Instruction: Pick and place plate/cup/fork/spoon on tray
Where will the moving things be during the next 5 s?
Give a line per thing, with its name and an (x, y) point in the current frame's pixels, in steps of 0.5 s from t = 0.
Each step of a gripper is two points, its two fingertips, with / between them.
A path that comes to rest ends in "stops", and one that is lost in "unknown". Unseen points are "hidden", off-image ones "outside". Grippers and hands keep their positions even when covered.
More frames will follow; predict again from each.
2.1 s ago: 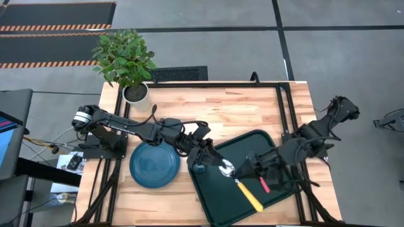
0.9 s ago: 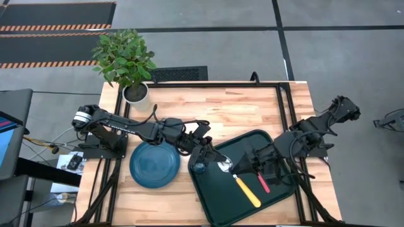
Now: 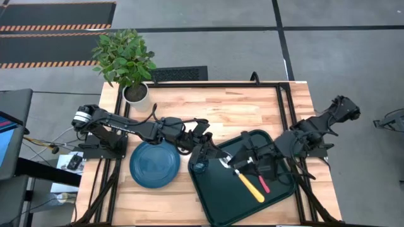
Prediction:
spoon with yellow handle: (242, 177) (246, 156) (249, 139) (258, 141) (263, 150) (264, 154) (265, 156) (261, 158) (262, 154) stops
robot's left gripper: (227, 153)/(227, 153) (230, 139)/(230, 139) (227, 116)/(227, 117) (246, 127)/(246, 127) (256, 139)/(256, 139) (256, 141)/(256, 141) (257, 142)/(257, 142) (255, 143)/(255, 143) (255, 140)/(255, 140) (256, 137)/(257, 141) (256, 135)/(259, 142)
robot's right gripper: (236, 175)/(230, 165) (252, 182)/(247, 168) (288, 188)/(280, 172) (287, 185)/(280, 170) (285, 186)/(278, 170) (283, 188)/(276, 172) (283, 187)/(276, 172) (283, 187)/(276, 172) (283, 187)/(276, 172) (283, 187)/(276, 172) (280, 184)/(274, 169)

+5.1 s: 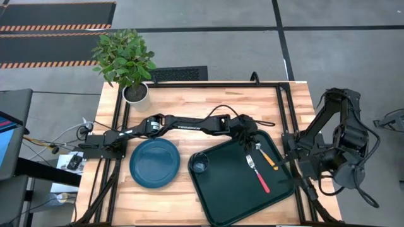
spoon with yellow handle: (265, 154) (264, 154) (264, 154) (264, 154) (264, 154) (264, 154) (265, 154) (266, 157) (269, 165) (271, 172) (268, 172)
robot's left gripper: (256, 135)/(259, 142) (249, 139)/(251, 147) (223, 139)/(226, 151) (210, 148)/(214, 162) (207, 147)/(211, 160) stops
robot's right gripper: (278, 182)/(273, 167) (270, 145)/(274, 134) (267, 141)/(274, 134) (266, 149)/(272, 143) (261, 147)/(267, 142) (260, 150)/(266, 145) (260, 152)/(264, 149) (262, 152)/(263, 151) (269, 160)/(270, 159) (267, 161)/(269, 160) (264, 165)/(266, 164)

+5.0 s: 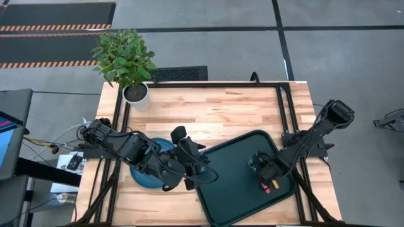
robot's left gripper: (206, 147)/(210, 160) (206, 147)/(210, 160) (206, 147)/(210, 160) (206, 147)/(210, 160) (198, 145)/(203, 157) (182, 144)/(187, 154) (162, 137)/(168, 145) (149, 133)/(155, 138) (152, 135)/(158, 139) (156, 132)/(162, 137) (150, 133)/(156, 138)
robot's right gripper: (264, 165)/(266, 164) (264, 165)/(266, 164) (264, 165)/(265, 164) (263, 165)/(266, 163) (260, 164)/(264, 162) (258, 163)/(261, 160) stops

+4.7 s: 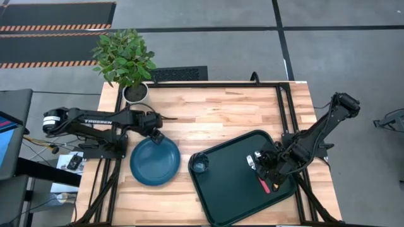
blue plate: (155, 161) (156, 160) (155, 168) (157, 168) (157, 168) (157, 167) (163, 160) (165, 152) (160, 148) (162, 143) (175, 133)
robot's left gripper: (152, 130)/(158, 135) (150, 137)/(156, 141) (155, 139)/(161, 143) (157, 139)/(162, 144) (153, 140)/(158, 145) (149, 142)/(154, 147) (151, 142)/(151, 142) (149, 142)/(149, 142) (139, 136)/(139, 136) (137, 135)/(137, 135) (145, 126)/(145, 127)

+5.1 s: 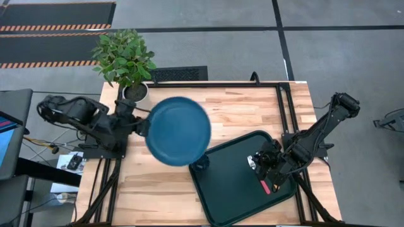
blue plate: (178, 131) (214, 183) (224, 204) (226, 198) (227, 196) stops
robot's left gripper: (150, 124)/(150, 124) (186, 164)/(186, 164) (197, 195)/(197, 195) (200, 196)/(200, 196) (200, 190)/(200, 190) (199, 189)/(199, 189) (198, 190)/(198, 190) (202, 194)/(202, 194) (203, 193)/(203, 193) (202, 194)/(204, 193) (201, 190)/(206, 190)
robot's right gripper: (252, 159)/(254, 155) (251, 159)/(254, 156) (258, 166)/(260, 161) (271, 171)/(272, 166) stops

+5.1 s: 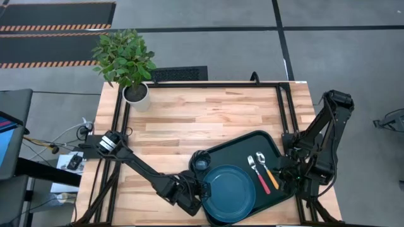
robot's left gripper: (201, 190)/(206, 190) (202, 173)/(207, 178) (169, 131)/(167, 141) (153, 148)/(146, 155) (136, 146)/(128, 152) (142, 152)/(135, 158) (145, 156)/(138, 161) (139, 161)/(132, 166) (158, 135)/(156, 142) (159, 133)/(158, 139) (159, 133)/(158, 139)
robot's right gripper: (272, 173)/(274, 168) (270, 156)/(270, 150) (307, 87)/(304, 82) (282, 102)/(281, 99) (289, 158)/(285, 153) (278, 132)/(274, 127) (261, 130)/(259, 126) (253, 130)/(252, 127) stops

